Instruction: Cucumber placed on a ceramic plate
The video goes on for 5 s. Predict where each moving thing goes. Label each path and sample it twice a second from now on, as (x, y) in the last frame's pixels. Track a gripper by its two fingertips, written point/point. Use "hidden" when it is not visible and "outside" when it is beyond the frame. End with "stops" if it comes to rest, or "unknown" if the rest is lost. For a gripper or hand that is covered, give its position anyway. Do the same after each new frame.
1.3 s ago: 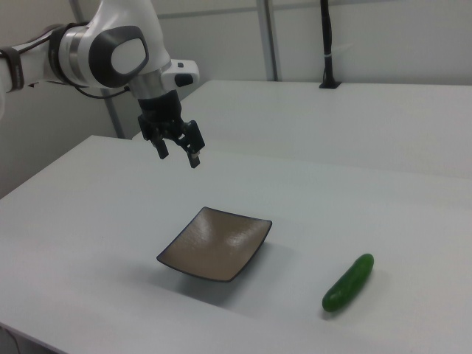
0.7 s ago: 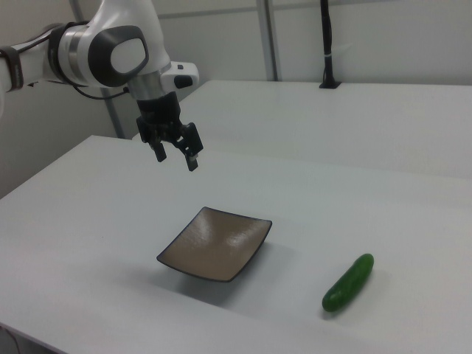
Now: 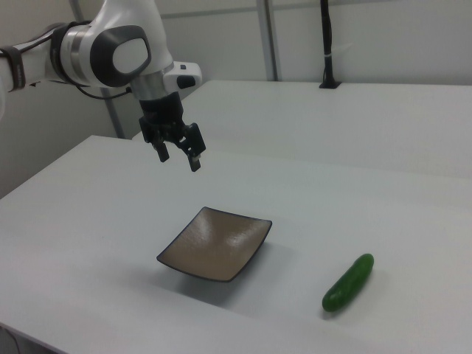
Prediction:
green cucumber: (350, 283) (350, 283) (350, 283) (350, 283) (353, 284) (355, 285) (358, 267) (330, 252) (284, 241) (238, 230) (227, 233)
gripper: (196, 169)/(168, 161) (257, 180)/(229, 171) (334, 232)/(303, 219) (363, 276)/(331, 265) (369, 294)/(337, 283) (364, 294)/(349, 289) (366, 286)/(351, 282) (343, 240)/(328, 236) (275, 222)/(261, 219) (240, 233)/(226, 231) (243, 234)/(216, 230)

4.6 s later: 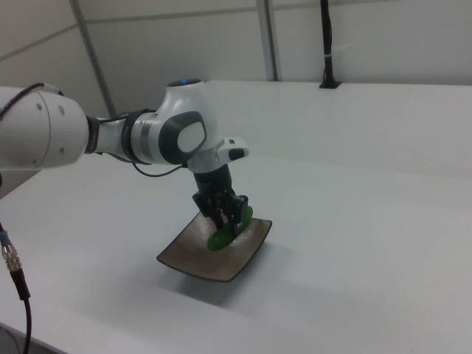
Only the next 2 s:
green cucumber: (231, 229) (227, 234) (222, 239) (221, 244) (228, 246)
gripper: (238, 235)/(224, 233) (244, 234)/(215, 228) (239, 197)/(212, 189) (185, 179)/(157, 170) (178, 176)/(150, 170)

